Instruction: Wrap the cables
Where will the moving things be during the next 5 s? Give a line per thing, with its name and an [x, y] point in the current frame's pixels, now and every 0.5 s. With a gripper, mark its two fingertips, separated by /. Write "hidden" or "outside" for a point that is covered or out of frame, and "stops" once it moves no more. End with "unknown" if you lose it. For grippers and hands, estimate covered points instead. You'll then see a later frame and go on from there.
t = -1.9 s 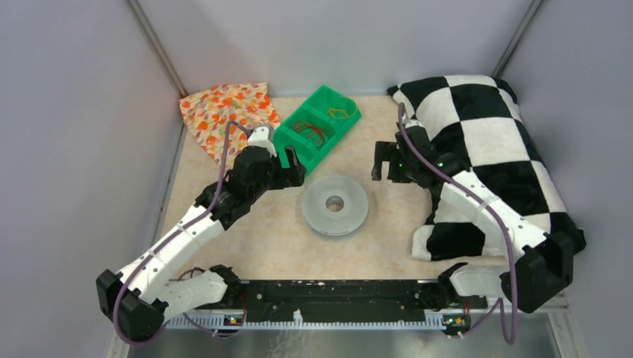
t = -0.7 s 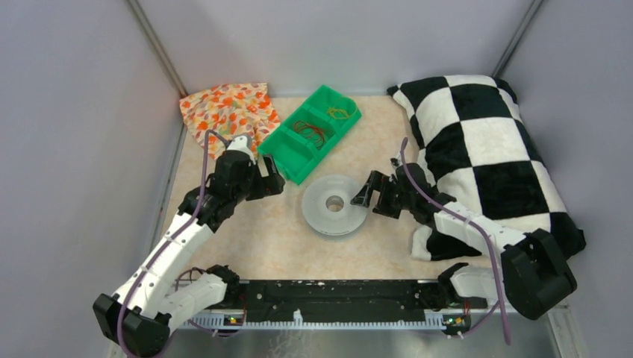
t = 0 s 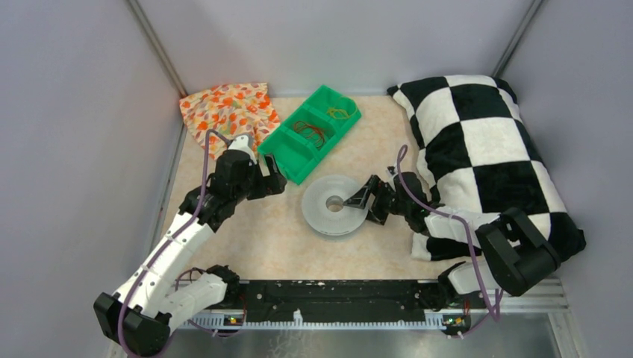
grey cable spool: [335, 206] [334, 198] [375, 166] [397, 167] [401, 175] [401, 182] [410, 183] [420, 179] [416, 182] [419, 190] [419, 198]
green three-compartment bin: [310, 133] [310, 133] [310, 133] [310, 133] [316, 133] [323, 133] [328, 134] stops
yellow cable: [340, 113] [340, 113] [340, 113] [340, 113] [348, 118] [358, 125] [364, 131] stops
red coiled cable: [311, 133] [311, 133] [311, 133] [311, 133] [316, 134] [323, 135] [327, 136] stops
robot's left gripper: [258, 185]/[285, 180] [259, 184]/[286, 179] [267, 168]/[294, 161] [283, 128]/[305, 115] [288, 148]/[305, 136] [299, 142]/[307, 137] [301, 130]/[315, 132] [321, 111]/[341, 116] [345, 136]/[365, 143] stops
robot's right gripper: [345, 203]/[357, 213] [347, 199]/[347, 199] [377, 163]/[377, 163] [399, 168]/[399, 168] [393, 177]/[393, 177] [391, 181]/[391, 181] [409, 178]/[409, 178] [410, 176]/[410, 176] [405, 180]/[405, 180] [400, 187]/[418, 186] [400, 186]/[422, 184]

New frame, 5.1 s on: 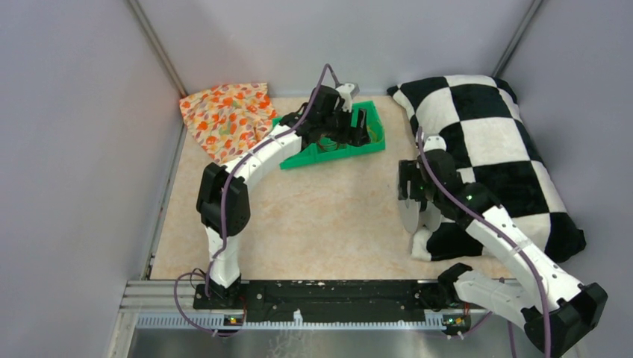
robot's left gripper: [349, 135]/[370, 140] [353, 137]/[374, 141] [371, 124]/[392, 126] [362, 123]/[382, 129] [359, 113]/[377, 126] [353, 122]/[368, 132] [353, 125]/[365, 133] [352, 128]/[358, 133] [356, 129]/[356, 129] [364, 101]/[364, 101] [358, 121]/[368, 127]
robot's right gripper: [400, 185]/[422, 184] [397, 171]/[421, 170] [410, 158]/[436, 159] [418, 161]/[444, 163] [414, 162]/[441, 165] [413, 163]/[440, 165] stops

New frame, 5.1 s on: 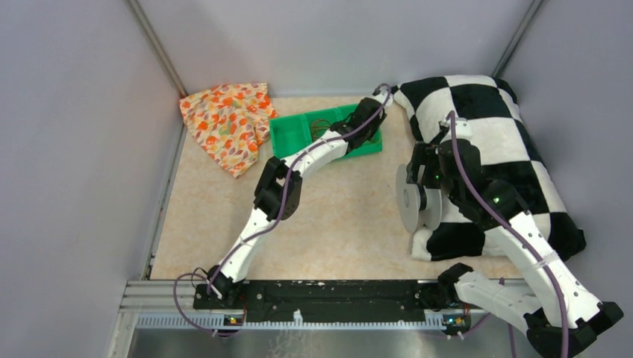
yellow cable: hidden hidden hidden hidden [362, 131] [360, 121] [356, 142] [343, 156] [318, 173] stops
robot's left gripper: [357, 121]/[368, 127] [349, 125]/[362, 134] [351, 128]/[358, 134] [355, 135]/[355, 135] [366, 90]/[366, 90] [369, 82]/[369, 82] [368, 108]/[368, 108] [327, 101]/[327, 101] [325, 116]/[325, 116] [330, 124]/[330, 124] [330, 126]/[330, 126]
robot's right gripper: [409, 166]/[435, 168] [409, 166]/[435, 168] [409, 166]/[435, 168] [408, 167]/[434, 169] [405, 163]/[431, 166] [382, 136]/[409, 138] [366, 111]/[389, 116] [408, 106]/[421, 111] [394, 116]/[412, 119] [359, 136]/[375, 135] [340, 151]/[351, 156]

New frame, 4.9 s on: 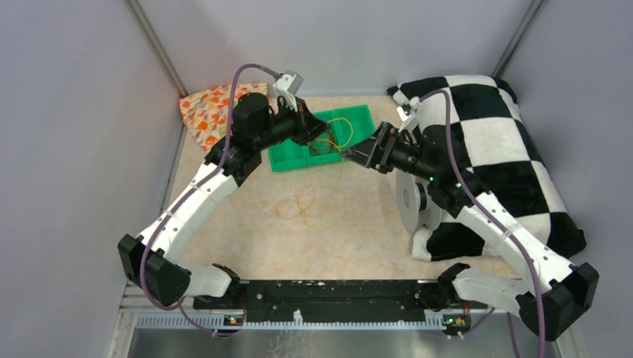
yellow cable: [315, 176] [315, 176] [315, 177] [330, 180] [349, 180] [353, 186] [356, 179] [356, 176] stops
robot's left gripper: [330, 124]/[330, 124] [330, 125]/[330, 125] [330, 126]/[330, 126] [381, 140]/[381, 140] [410, 139]/[410, 139] [406, 153]/[406, 153] [406, 135]/[406, 135] [408, 126]/[408, 126] [408, 127]/[408, 127] [413, 120]/[413, 120] [418, 117]/[418, 117]
robot's right gripper: [341, 152]/[353, 156] [346, 140]/[352, 148] [345, 143]/[346, 144] [411, 132]/[411, 132] [432, 150]/[432, 150] [425, 175]/[425, 175] [408, 156]/[428, 165] [406, 143]/[422, 154] [411, 134]/[415, 137] [417, 135]/[417, 135] [418, 124]/[418, 124]

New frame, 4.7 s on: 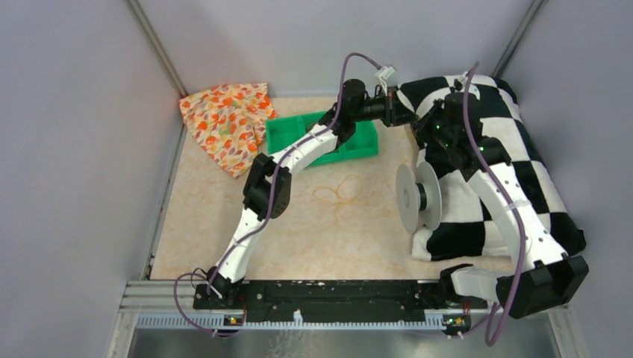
yellow cable: [360, 175] [361, 176] [365, 183] [368, 190] stops
robot's left gripper: [417, 117]/[417, 117] [421, 115]/[421, 115] [422, 128]/[422, 128] [404, 136]/[415, 141] [395, 109]/[410, 116] [385, 147]/[401, 156] [381, 151]/[397, 158] [381, 153]/[398, 161] [382, 155]/[398, 162] [380, 158]/[397, 165] [380, 159]/[400, 168]
robot's right gripper: [414, 125]/[414, 125] [424, 125]/[424, 125] [422, 138]/[422, 138] [426, 162]/[426, 162] [433, 178]/[433, 178] [443, 180]/[443, 180] [437, 181]/[437, 181] [434, 196]/[434, 196] [429, 200]/[436, 202] [434, 184]/[458, 187] [425, 192]/[442, 194]

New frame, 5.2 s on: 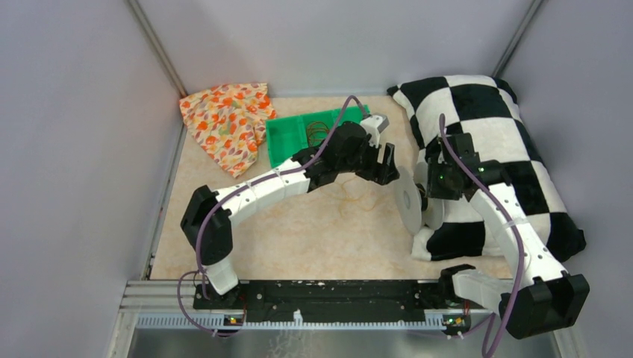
grey cable spool: [418, 198] [415, 195] [413, 188] [408, 183] [407, 194] [405, 192] [406, 185] [402, 186] [397, 187] stops
robot's left gripper: [378, 166]/[398, 174] [377, 168]/[397, 177] [376, 175]/[396, 183] [379, 177]/[404, 192] [373, 170]/[398, 183] [378, 173]/[403, 185] [373, 178]/[397, 195] [370, 194]/[391, 216] [368, 188]/[391, 207] [375, 189]/[389, 198] [383, 189]/[383, 189]
robot's right gripper: [427, 194]/[436, 195] [431, 194]/[431, 194] [429, 189]/[429, 189] [419, 182]/[425, 183] [416, 184]/[428, 187] [421, 186]/[421, 186] [422, 175]/[422, 175] [416, 177]/[416, 177] [413, 178]/[413, 178] [411, 179]/[411, 179] [404, 176]/[415, 181]

